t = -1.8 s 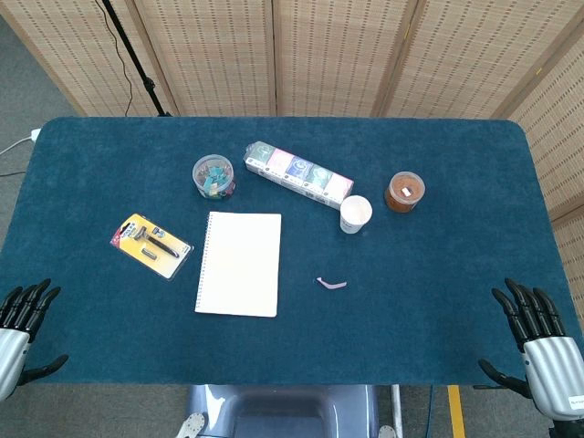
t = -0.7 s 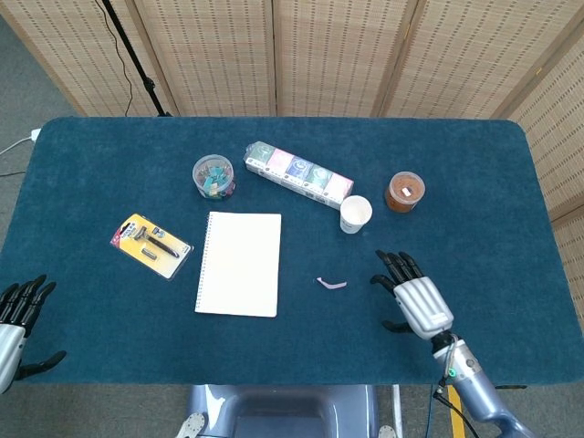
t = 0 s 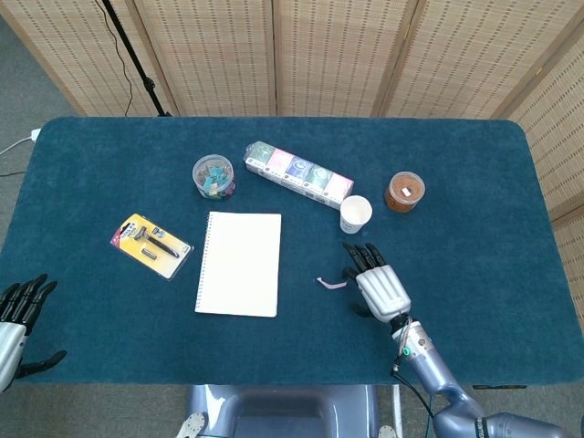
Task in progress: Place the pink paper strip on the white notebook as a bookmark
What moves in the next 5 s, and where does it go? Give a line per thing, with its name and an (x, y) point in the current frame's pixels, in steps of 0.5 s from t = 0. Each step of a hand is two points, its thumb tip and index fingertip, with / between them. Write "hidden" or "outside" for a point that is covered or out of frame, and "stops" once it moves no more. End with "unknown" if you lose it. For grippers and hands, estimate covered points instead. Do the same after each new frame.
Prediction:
pink paper strip: (331, 286) (331, 286) (331, 286) (331, 286) (330, 286) (327, 286) (311, 279) (278, 277) (256, 294) (246, 302) (247, 299)
right robot hand: (352, 307)/(343, 275) (346, 299)/(339, 272) (342, 294)/(335, 271) (338, 292)/(332, 273) (335, 290)/(330, 277) (332, 289)/(327, 277) (319, 282)/(312, 269) (286, 280)/(276, 265) (261, 294)/(249, 280) (249, 302)/(237, 289) (247, 301)/(234, 289)

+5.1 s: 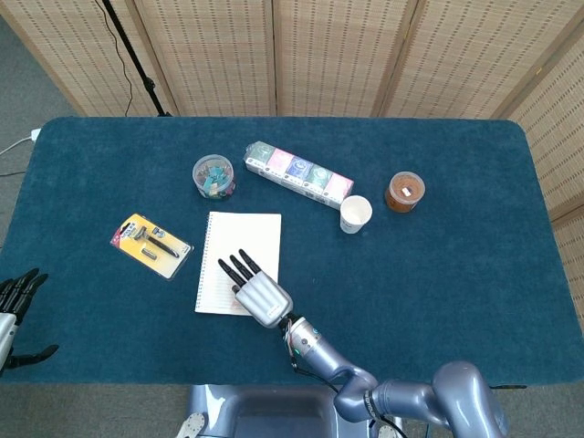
left robot hand: (58, 346)/(47, 275) (58, 347)/(47, 276) (65, 347)/(57, 276) (86, 334)/(89, 265) (123, 324)/(142, 259) (157, 328)/(184, 269) (176, 334)/(203, 281) (198, 335)/(222, 291) (213, 338)/(237, 295) (216, 341)/(242, 298) (219, 344)/(247, 301)
right robot hand: (246, 301)/(234, 288) (251, 300)/(227, 274) (283, 284)/(258, 249) (352, 280)/(328, 233) (430, 295)/(418, 235) (461, 313)/(464, 247) (462, 317)/(468, 251) (459, 319)/(467, 252) stops

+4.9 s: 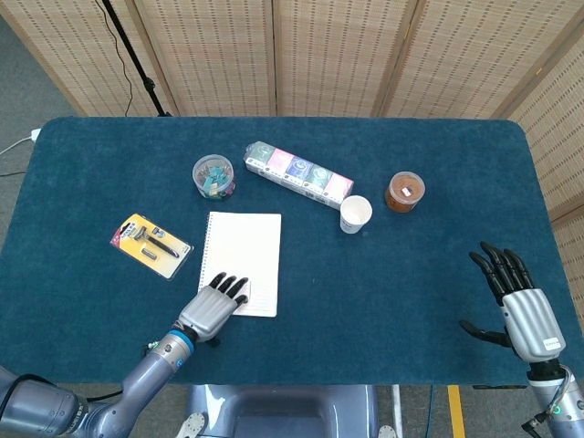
left robot hand: (219, 343)/(246, 301) (221, 346)/(250, 302) (221, 348)/(251, 305) (220, 351)/(250, 308) (221, 353)/(251, 311) (220, 354)/(251, 311) (216, 352)/(247, 309) (220, 355)/(252, 313) (222, 356)/(254, 315) stops

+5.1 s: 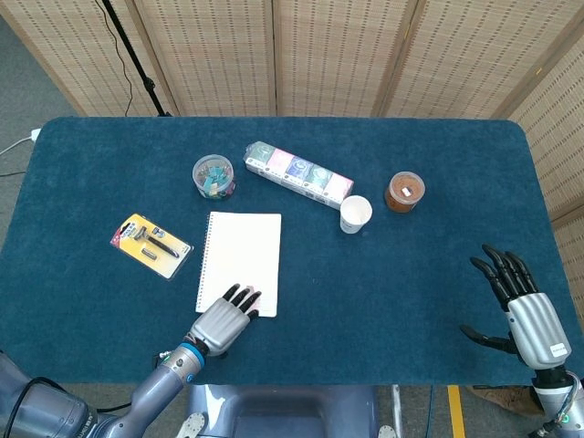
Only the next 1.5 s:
left robot hand: (226, 354)/(257, 314) (213, 344)/(243, 299) (167, 327)/(187, 269) (140, 318)/(154, 251)

